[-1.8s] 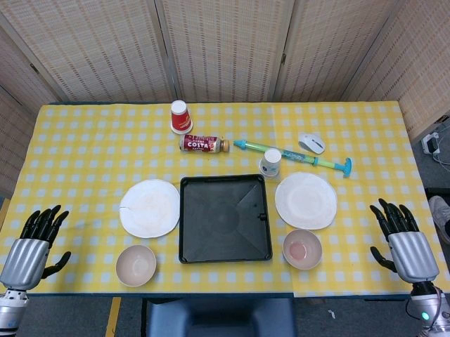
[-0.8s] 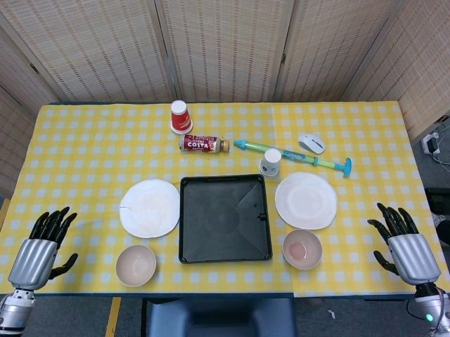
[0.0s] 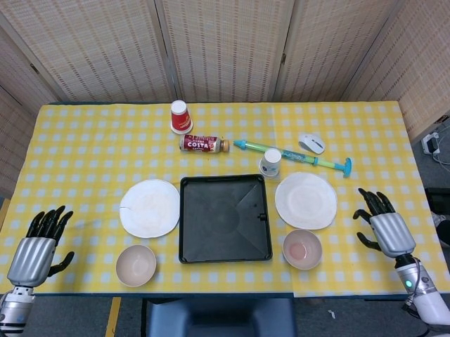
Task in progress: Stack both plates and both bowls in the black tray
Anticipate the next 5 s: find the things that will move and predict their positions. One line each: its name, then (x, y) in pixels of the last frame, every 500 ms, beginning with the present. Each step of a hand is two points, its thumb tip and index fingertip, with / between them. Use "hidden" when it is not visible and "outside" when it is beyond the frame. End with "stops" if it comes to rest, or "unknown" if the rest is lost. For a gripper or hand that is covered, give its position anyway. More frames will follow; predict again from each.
white paper plate: (306, 201) (306, 201) (306, 201) (306, 201) (305, 199) (306, 198) (306, 195) (279, 200) (241, 210) (226, 212) (219, 212)
left robot hand: (72, 252)/(72, 211) (70, 250)/(68, 209) (65, 246)/(60, 206) (64, 247)/(60, 206) (65, 247)/(62, 206) (66, 247)/(62, 207) (66, 248)/(63, 208) (68, 248)/(65, 207) (63, 247)/(58, 207) (60, 247)/(55, 206) (60, 248)/(54, 207)
right robot hand: (358, 233)/(354, 218) (344, 233)/(340, 219) (331, 231)/(328, 219) (323, 232)/(319, 223) (319, 228)/(317, 220) (319, 222)/(317, 216) (322, 214)/(322, 210) (302, 224)/(300, 217) (261, 226)/(258, 223) (244, 224)/(240, 221) (235, 221)/(224, 211)

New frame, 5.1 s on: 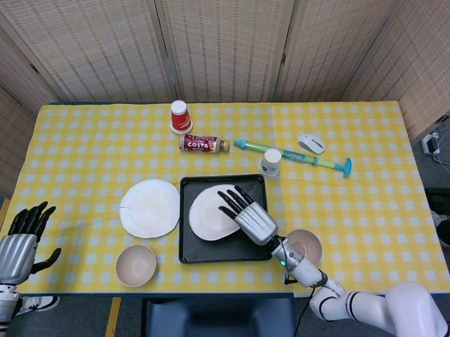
left robot hand: (60, 249)/(55, 207) (64, 251)/(60, 209) (71, 255)/(71, 213) (83, 257)/(86, 216) (96, 248)/(101, 222) (109, 244)/(111, 231) (126, 244)/(129, 234) (136, 241)/(139, 231) (143, 241)/(145, 231) (145, 240)/(147, 230) (145, 237)/(147, 228)
right robot hand: (233, 220)/(219, 208) (241, 229)/(224, 213) (281, 251)/(269, 224) (340, 264)/(337, 231) (337, 263)/(334, 229) (336, 261)/(332, 227) (335, 261)/(332, 226) (337, 258)/(335, 223) stops

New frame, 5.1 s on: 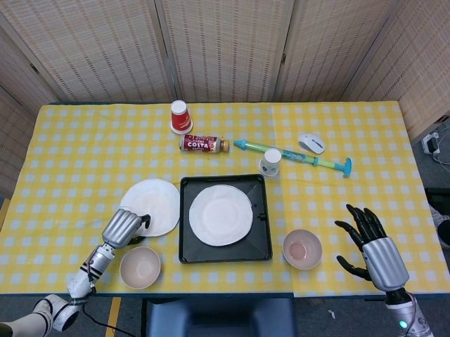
white paper plate with torn rim: (150, 208) (149, 207) (148, 207) (151, 202) (177, 211) (201, 212) (216, 210) (226, 212) (226, 216) (219, 217) (217, 216)
left robot hand: (145, 236)/(146, 227) (148, 234)/(149, 229) (148, 231)/(150, 226) (149, 228)/(151, 223) (173, 239)/(175, 234) (195, 239)/(197, 235) (211, 234)/(213, 230) (221, 238)/(228, 230) (221, 243)/(234, 227) (209, 244)/(225, 219) (198, 240)/(214, 207)
right robot hand: (337, 257)/(335, 222) (338, 257)/(336, 222) (337, 260)/(335, 224) (336, 266)/(332, 230) (341, 269)/(339, 233) (347, 265)/(347, 229) (356, 256)/(359, 218) (367, 254)/(372, 216) (369, 256)/(375, 217) (366, 259)/(372, 220) (364, 260)/(368, 221)

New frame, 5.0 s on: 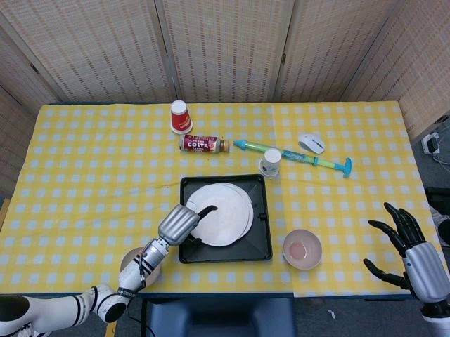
beige bowl with pink bottom: (302, 249) (302, 249) (302, 249) (302, 249) (302, 249) (302, 249) (303, 249) (304, 248) (306, 246) (304, 235) (270, 217)
left robot hand: (200, 241)/(217, 208) (164, 230)/(177, 194) (92, 243)/(91, 204) (73, 253)/(67, 213) (69, 255)/(62, 214) (68, 257)/(61, 214) (68, 260)/(62, 216) (69, 263)/(64, 220) (70, 265)/(67, 222) (72, 264)/(69, 221) (69, 261)/(66, 218)
right robot hand: (364, 260)/(368, 221) (364, 263)/(368, 222) (355, 263)/(360, 216) (341, 269)/(334, 231) (325, 274)/(311, 250) (327, 274)/(318, 256) (324, 275)/(319, 262) (318, 269)/(316, 262) (316, 265)/(314, 261) (313, 256)/(313, 251) (281, 237)/(280, 232)

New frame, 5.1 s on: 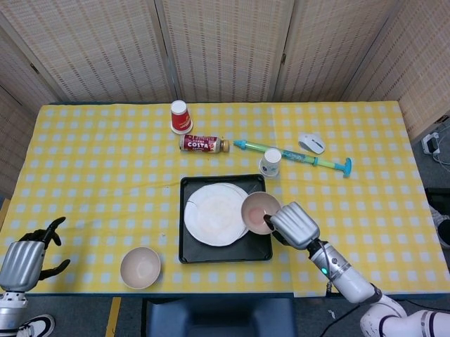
beige bowl with pink bottom: (262, 213) (222, 208) (212, 210) stops
left robot hand: (69, 260)/(65, 218) (63, 258)/(55, 214) (60, 258)/(52, 214) (64, 260)/(58, 218) (80, 275)/(82, 235) (101, 293)/(110, 257) (114, 297)/(125, 269) (123, 297)/(130, 280) (126, 292)/(130, 279) (129, 290)/(131, 282) (136, 292)/(137, 287)
right robot hand: (274, 232)/(271, 228) (233, 225)/(229, 219) (229, 224)/(218, 212) (262, 227)/(244, 204) (332, 238)/(327, 204) (361, 250)/(364, 214) (357, 252)/(357, 216) (355, 254)/(352, 217) (354, 255)/(351, 217) stops

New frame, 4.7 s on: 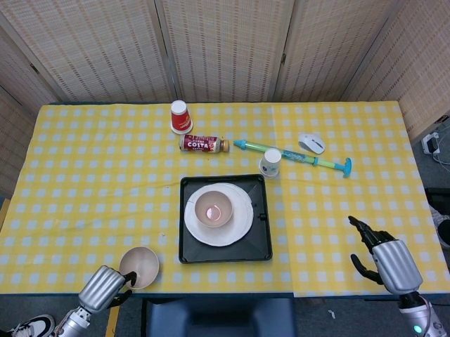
beige bowl: (139, 267) (140, 269) (141, 268) (150, 268) (156, 263) (172, 243) (196, 221) (209, 210) stops
left robot hand: (131, 291)/(132, 285) (139, 293)/(140, 289) (140, 291)/(142, 286) (142, 289)/(143, 285) (143, 282)/(144, 278) (158, 263)/(159, 258) (181, 239)/(182, 235) (195, 226)/(197, 222) (200, 223)/(204, 216) (192, 231)/(202, 215) (134, 249)/(137, 222)
right robot hand: (352, 255)/(349, 218) (352, 256)/(348, 219) (352, 256)/(348, 219) (351, 256)/(347, 219) (349, 257)/(345, 220) (351, 258)/(346, 221) (356, 256)/(354, 219) (365, 251)/(364, 214) (370, 247)/(371, 209) stops

